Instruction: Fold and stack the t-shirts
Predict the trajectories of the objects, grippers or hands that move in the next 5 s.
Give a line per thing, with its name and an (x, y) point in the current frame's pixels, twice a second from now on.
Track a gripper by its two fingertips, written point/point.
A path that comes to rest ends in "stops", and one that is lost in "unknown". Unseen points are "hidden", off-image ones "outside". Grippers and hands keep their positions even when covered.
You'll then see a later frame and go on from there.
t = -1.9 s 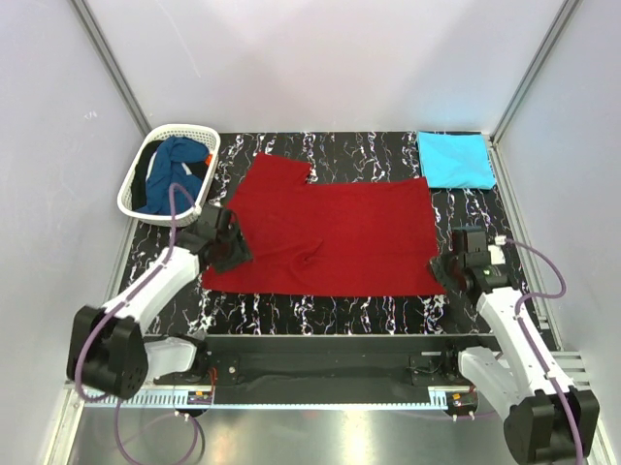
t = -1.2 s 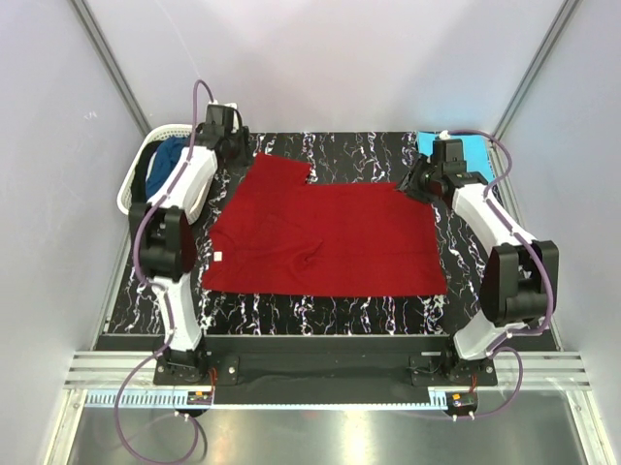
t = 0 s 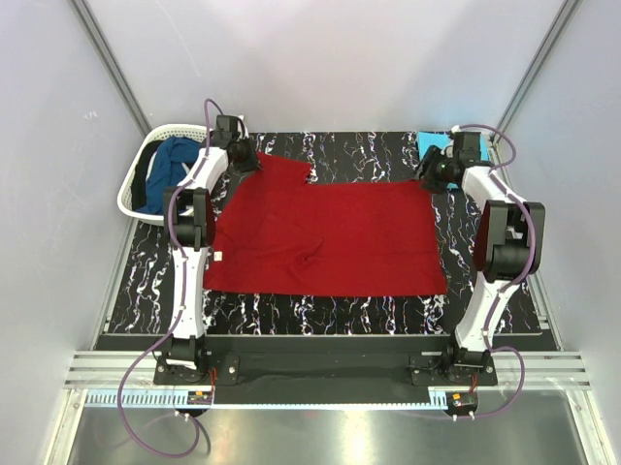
left gripper: (258, 170)/(259, 156) (259, 168)/(261, 162) (259, 168)/(261, 163) (259, 168)/(261, 164) (259, 168)/(261, 164) (259, 167)/(261, 163) (259, 167)/(261, 163) (257, 167)/(259, 164) (247, 168)/(248, 164) (237, 174)/(239, 170) (235, 191)/(237, 187)
right gripper: (416, 175)/(431, 192) (422, 174)/(433, 184) (421, 174)/(430, 180) (421, 175)/(427, 178) (422, 175)/(426, 177) (422, 176)/(426, 178) (422, 176)/(426, 178) (422, 176)/(426, 178) (424, 176)/(428, 178) (430, 183)/(433, 185) (434, 195)/(437, 198)

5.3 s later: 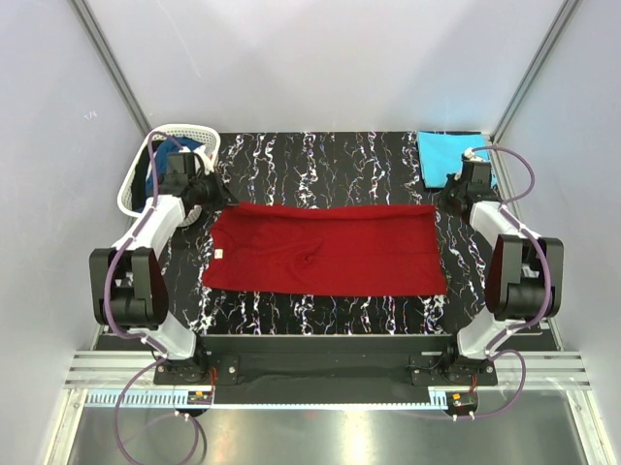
left gripper: (237, 205)/(239, 201) (235, 221)/(237, 217) (235, 231)/(237, 227) (233, 237)/(235, 233) (233, 247)/(235, 243) (234, 246)/(231, 235) (243, 240)/(236, 222) (247, 235)/(240, 213) (239, 237)/(233, 212) (237, 233)/(230, 207) (242, 236)/(234, 211)
right gripper: (435, 202)/(438, 206) (440, 212)/(442, 216) (440, 220)/(442, 224) (440, 227)/(442, 230) (440, 236)/(442, 240) (439, 235)/(446, 244) (401, 232)/(416, 240) (363, 234)/(384, 238) (348, 233)/(369, 238) (310, 210)/(332, 213) (283, 213)/(301, 215)

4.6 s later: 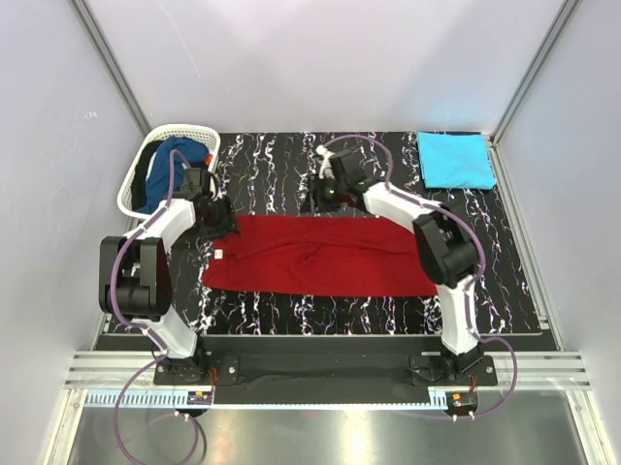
left gripper: (239, 233)/(231, 207) (243, 236)/(235, 212) (245, 237)/(236, 213) (245, 237)/(237, 213) (245, 237)/(237, 213) (244, 236)/(236, 211) (240, 230)/(232, 205) (238, 227)/(230, 201) (237, 230)/(229, 204) (235, 241)/(228, 215) (238, 248)/(229, 222)
right gripper: (301, 210)/(321, 213) (278, 214)/(295, 215) (272, 217)/(284, 219) (270, 218)/(280, 220) (268, 217)/(277, 218) (268, 215)/(274, 217) (268, 214)/(274, 215) (270, 217)/(275, 219) (274, 236)/(279, 237) (279, 255)/(283, 256) (281, 265)/(286, 266)

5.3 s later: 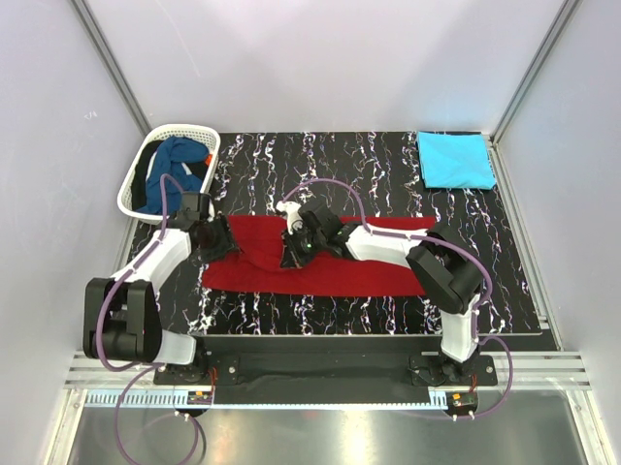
left gripper: (240, 252)/(230, 227) (238, 251)/(226, 228) (237, 266)/(223, 243) (235, 277)/(223, 258) (233, 274)/(223, 259) (233, 282)/(228, 272) (232, 285)/(233, 281) (232, 284)/(233, 280) (230, 282)/(231, 278) (230, 283)/(231, 279) (229, 258)/(229, 247)
right gripper: (281, 266)/(286, 267) (283, 269)/(288, 270) (283, 269)/(288, 270) (282, 269)/(287, 270) (282, 269)/(287, 270) (282, 269)/(287, 270) (282, 269)/(287, 270) (283, 270)/(288, 271) (286, 273)/(291, 274) (289, 277)/(294, 278) (281, 259)/(295, 264)

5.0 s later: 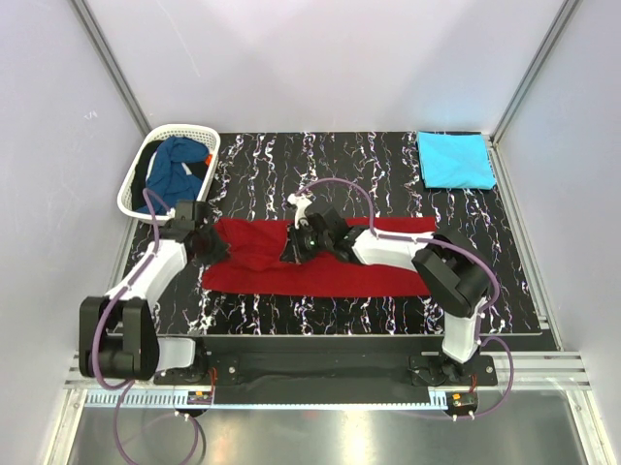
left gripper: (229, 258)/(229, 247) (231, 239)/(228, 227) (238, 254)/(226, 230) (244, 257)/(229, 230) (244, 258)/(230, 232) (244, 246)/(232, 221) (244, 230)/(234, 207) (244, 216)/(233, 199) (245, 218)/(219, 226) (246, 212)/(220, 219) (250, 203)/(223, 208)
right gripper: (280, 259)/(295, 264) (293, 238)/(309, 241) (364, 224)/(385, 237) (410, 228)/(429, 248) (423, 233)/(441, 254) (429, 232)/(445, 252) (434, 230)/(448, 248) (436, 227)/(450, 243) (424, 225)/(441, 239) (432, 220)/(446, 235) (442, 221)/(453, 236)

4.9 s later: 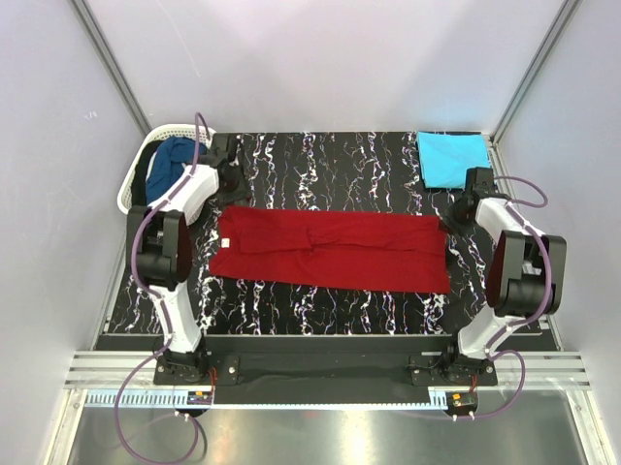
red t-shirt: (330, 249) (331, 248) (332, 246) (334, 247) (335, 247) (335, 247) (335, 247) (335, 247) (340, 240) (353, 224) (353, 224)
left gripper: (249, 201)/(222, 206) (255, 214)/(228, 218) (261, 226)/(234, 230) (263, 226)/(236, 230) (263, 212)/(236, 217) (265, 234)/(240, 237) (266, 234)/(243, 237) (267, 231)/(245, 234) (274, 218)/(256, 222) (291, 180)/(272, 183) (314, 175)/(290, 178)
right gripper: (442, 220)/(453, 235) (441, 226)/(451, 242) (439, 233)/(450, 249) (444, 237)/(455, 252) (447, 222)/(462, 245) (437, 216)/(456, 241) (422, 215)/(443, 239) (411, 213)/(434, 237) (415, 209)/(437, 234) (426, 200)/(446, 226) (430, 201)/(450, 227)

